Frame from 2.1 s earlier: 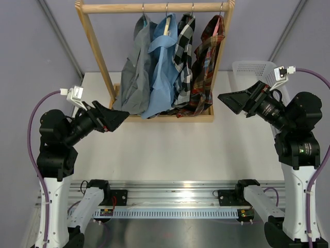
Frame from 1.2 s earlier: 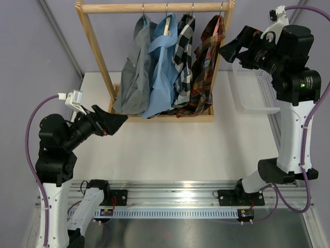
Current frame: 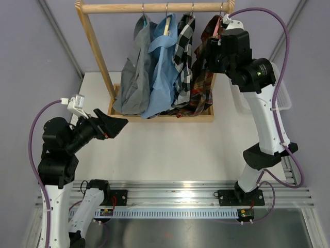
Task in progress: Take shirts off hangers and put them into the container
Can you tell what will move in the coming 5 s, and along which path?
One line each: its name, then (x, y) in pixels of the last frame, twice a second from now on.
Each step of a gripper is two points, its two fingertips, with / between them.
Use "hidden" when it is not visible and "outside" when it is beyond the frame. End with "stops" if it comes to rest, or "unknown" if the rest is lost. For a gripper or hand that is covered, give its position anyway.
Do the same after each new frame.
red plaid shirt: (203, 73) (203, 75) (203, 78) (206, 76) (210, 73) (218, 78) (229, 89) (242, 109) (238, 129) (226, 141) (221, 145)
pink hanger: (213, 40) (215, 39) (215, 39) (219, 40) (221, 38) (227, 46) (240, 65) (258, 83) (248, 101) (225, 111) (215, 112)
robot's left gripper: (114, 120)/(127, 119) (115, 121)/(127, 120) (114, 122)/(127, 122) (114, 123)/(127, 122) (115, 123)/(128, 122) (115, 124)/(127, 123) (115, 122)/(128, 121) (116, 116)/(128, 115) (119, 105)/(125, 109) (118, 102)/(119, 111) (139, 96)/(145, 100)
robot's right gripper: (203, 61)/(215, 62) (217, 63)/(219, 63) (209, 64)/(219, 65) (214, 64)/(217, 65) (228, 59)/(231, 58) (230, 60)/(233, 60) (252, 84)/(255, 84) (271, 108)/(274, 108) (259, 131)/(262, 131) (239, 138)/(241, 138) (231, 135)/(232, 135)

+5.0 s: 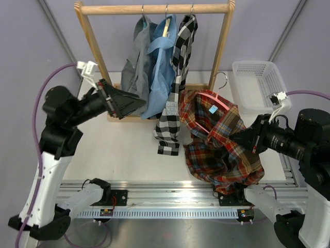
red plaid shirt: (221, 145) (216, 138) (214, 136) (214, 136) (215, 137) (214, 138) (208, 143) (203, 147) (177, 147) (177, 142) (181, 136)
pink hanger: (215, 112) (205, 101) (200, 98) (200, 98) (200, 99) (198, 101) (187, 116) (179, 127) (136, 119) (147, 110) (164, 99)
robot's left gripper: (139, 96)/(145, 100) (167, 96)/(182, 103) (178, 84)/(197, 90) (187, 78)/(208, 84) (197, 76)/(207, 78) (200, 79)/(200, 79) (190, 93)/(190, 93) (177, 109)/(177, 109) (132, 104)/(133, 104) (138, 97)/(138, 97) (166, 80)/(166, 80)
robot's right gripper: (231, 135)/(232, 135) (221, 121)/(223, 121) (217, 117)/(218, 117) (217, 117)/(218, 117) (217, 118)/(219, 117) (219, 120)/(220, 119) (218, 129)/(219, 128) (214, 132)/(215, 131) (225, 121)/(243, 114) (215, 123)/(228, 114) (212, 131)/(222, 121)

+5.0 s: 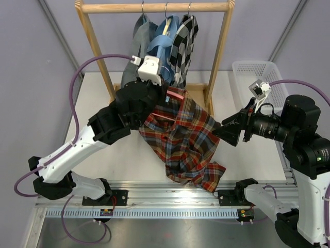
red plaid shirt: (181, 137) (178, 121) (174, 119) (161, 124) (141, 132) (130, 127) (153, 127) (162, 121) (159, 121) (153, 124) (153, 130)
pink hanger: (165, 101) (154, 84) (147, 83) (121, 88) (94, 95) (113, 91) (148, 88) (157, 81) (147, 79) (130, 87) (120, 96)
robot's left gripper: (166, 82)/(166, 82) (151, 60)/(152, 60) (154, 61)/(155, 61) (122, 70)/(123, 70) (67, 79)/(68, 79) (115, 70)/(115, 70) (146, 65)/(146, 65) (160, 56)/(160, 56) (141, 52)/(141, 52) (119, 66)/(120, 66) (99, 73)/(99, 73)
robot's right gripper: (212, 130)/(222, 121) (212, 130)/(221, 121) (215, 124)/(215, 124) (222, 119)/(222, 119) (234, 116)/(234, 116) (213, 124)/(223, 120) (209, 126)/(217, 120) (210, 129)/(213, 125) (212, 125)/(212, 125) (214, 123)/(214, 123) (213, 122)/(213, 122)

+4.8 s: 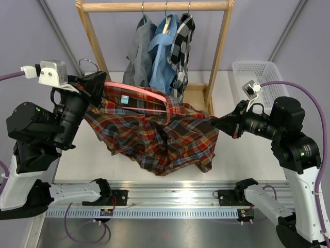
red plaid shirt: (153, 130) (153, 132) (154, 134) (159, 134) (158, 135) (158, 139) (161, 142) (172, 140) (169, 143) (168, 148) (171, 153)
pink hanger: (118, 94) (124, 100) (132, 106) (140, 106) (138, 106) (144, 111) (146, 114) (141, 126) (172, 100) (200, 91) (208, 81)
robot's left gripper: (100, 71)/(100, 71) (93, 81)/(94, 81) (104, 92)/(104, 92) (107, 99)/(108, 99) (101, 103)/(102, 103) (110, 106)/(111, 106) (106, 103)/(107, 103) (107, 102)/(107, 103) (138, 91)/(138, 91) (167, 80)/(167, 80) (159, 71)/(159, 71)
robot's right gripper: (213, 122)/(213, 122) (214, 119)/(214, 119) (218, 117)/(218, 117) (224, 113)/(224, 113) (224, 112)/(224, 112) (221, 119)/(221, 119) (224, 122)/(224, 122) (224, 122)/(224, 122) (223, 123)/(223, 123) (207, 127)/(207, 127) (211, 126)/(216, 126)

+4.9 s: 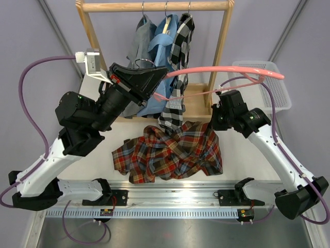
pink hanger: (209, 79) (198, 102) (187, 126) (180, 144) (191, 136) (203, 128) (204, 128) (205, 129) (218, 127) (237, 130) (239, 115)
robot's left gripper: (165, 67)/(165, 67) (154, 93)/(155, 93) (163, 125)/(163, 125) (173, 126)/(173, 127) (193, 109)/(193, 109) (199, 109)/(199, 109) (200, 108)/(201, 108) (192, 101)/(206, 116) (150, 95)/(167, 109) (116, 104)/(132, 116) (116, 107)/(132, 118)
robot's right gripper: (210, 126)/(210, 126) (233, 109)/(256, 114) (233, 107)/(255, 108) (208, 132)/(221, 124) (199, 129)/(211, 122) (199, 125)/(206, 121) (201, 124)/(202, 123) (201, 124)/(203, 123) (213, 123)/(214, 122) (237, 130)/(239, 129) (252, 126)/(254, 125)

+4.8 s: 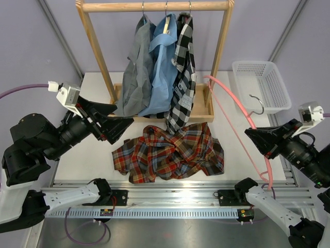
pink hanger: (242, 123) (232, 99) (220, 70) (214, 52) (213, 43) (211, 37) (207, 38) (206, 41) stops
robot's left gripper: (117, 106)/(133, 117) (117, 111)/(132, 121) (111, 116)/(126, 126) (111, 117)/(124, 127) (109, 118)/(123, 128) (109, 118)/(123, 128) (109, 119)/(122, 130) (109, 120)/(123, 130) (113, 122)/(126, 132) (115, 122)/(128, 132) (116, 122)/(129, 131)
robot's right gripper: (246, 128)/(248, 127) (234, 102)/(237, 101) (215, 71)/(218, 71) (205, 45)/(208, 45) (202, 36)/(205, 36) (212, 25)/(214, 26) (204, 32)/(206, 32) (197, 36)/(215, 41) (224, 68)/(246, 71) (207, 127)/(225, 126) (175, 152)/(191, 144)

